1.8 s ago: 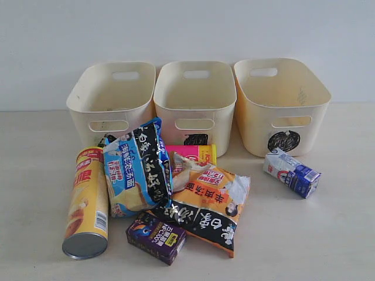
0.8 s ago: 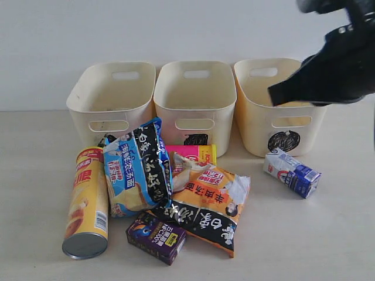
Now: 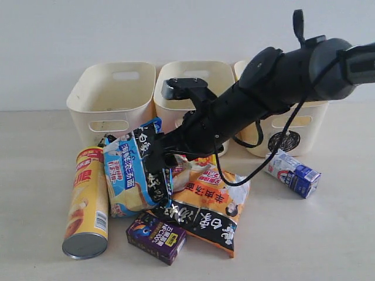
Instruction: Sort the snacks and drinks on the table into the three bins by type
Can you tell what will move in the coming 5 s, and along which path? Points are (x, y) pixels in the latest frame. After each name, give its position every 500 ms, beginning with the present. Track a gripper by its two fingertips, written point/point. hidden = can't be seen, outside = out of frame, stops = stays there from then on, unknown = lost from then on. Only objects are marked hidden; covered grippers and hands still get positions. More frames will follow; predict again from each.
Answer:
blue noodle packet: (138, 170) (138, 169) (138, 167) (147, 156) (194, 103) (240, 50) (281, 42) (280, 70) (278, 97) (281, 98) (281, 98)
robot's right gripper: (147, 167)/(183, 157) (129, 172)/(166, 161) (129, 181)/(152, 171) (133, 166)/(144, 162) (135, 114)/(147, 109) (237, 58)/(248, 57) (279, 45)/(291, 44) (275, 76)/(286, 74) (264, 69)/(299, 63) (271, 65)/(273, 65) (290, 127)/(290, 127)

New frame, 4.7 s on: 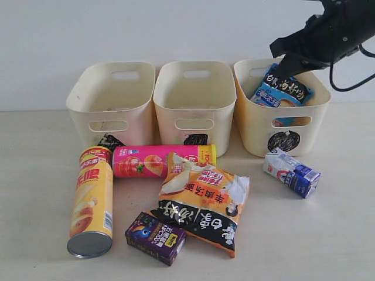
orange noodle packet: (203, 201) (203, 201) (203, 201) (203, 201) (203, 201) (194, 202) (193, 203) (195, 173) (218, 122) (251, 53) (271, 41)
robot's right gripper: (278, 77)/(278, 77) (278, 172)/(278, 172) (241, 189)/(282, 196) (218, 199)/(254, 213) (206, 196)/(237, 212) (194, 194)/(219, 209) (207, 202)/(218, 208) (209, 168)/(219, 174) (236, 118)/(244, 126) (256, 43)/(267, 50) (292, 31)/(304, 35)

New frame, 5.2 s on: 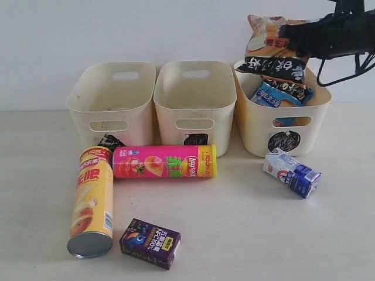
orange noodle packet: (275, 50) (277, 76) (277, 100) stops
blue and white milk carton: (292, 173) (292, 173) (292, 173) (292, 173) (292, 173) (292, 173) (292, 173) (292, 173) (290, 173) (288, 182) (264, 154)
robot's right gripper: (290, 45)/(302, 48) (287, 62)/(299, 65) (273, 59)/(305, 63) (284, 50)/(285, 50) (339, 77)/(339, 77) (314, 102)/(314, 102) (287, 165)/(310, 146) (277, 187)/(303, 166) (278, 192)/(299, 176) (285, 191)/(298, 181) (256, 192)/(263, 175)

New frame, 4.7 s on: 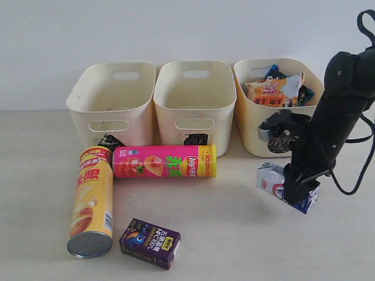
blue and white milk carton: (288, 188) (248, 131) (215, 87) (207, 100) (199, 113) (195, 121) (195, 121) (195, 121) (195, 121) hidden hidden
pink chip can: (165, 162) (165, 162) (165, 162) (164, 164) (164, 166) (163, 171) (162, 176) (163, 170) (164, 165) stops
robot's right gripper: (286, 201)/(296, 188) (231, 160)/(241, 146) (207, 93)/(223, 84) (195, 78)/(211, 70) (190, 87)/(205, 80) (186, 85)/(209, 75) (203, 81)/(203, 81) (219, 87)/(219, 87) (220, 117)/(220, 117) (154, 191)/(154, 191) (120, 265)/(137, 206)

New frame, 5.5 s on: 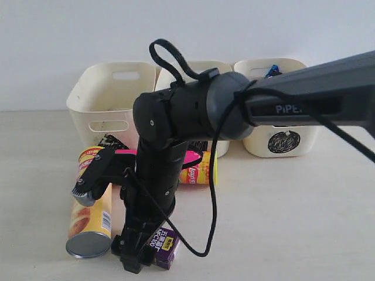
purple juice carton: (150, 244) (150, 244) (150, 244) (156, 207) (163, 161) (174, 126) (187, 95) (200, 64) (198, 92) (193, 123) (193, 123)
robot's right gripper: (128, 270)/(149, 214) (133, 275)/(153, 221) (141, 266)/(151, 236) (155, 257)/(163, 232) (152, 194)/(163, 170) (184, 103)/(199, 87) (186, 45)/(204, 32) (190, 67)/(207, 58) (187, 87)/(208, 77) (190, 88)/(212, 77) (229, 90)/(229, 90)

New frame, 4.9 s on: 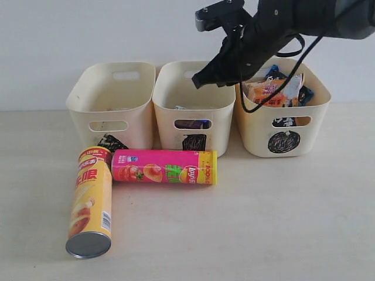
robot's right gripper: (218, 83)/(219, 83) (307, 91)/(307, 91) outside outside outside outside outside outside outside stops

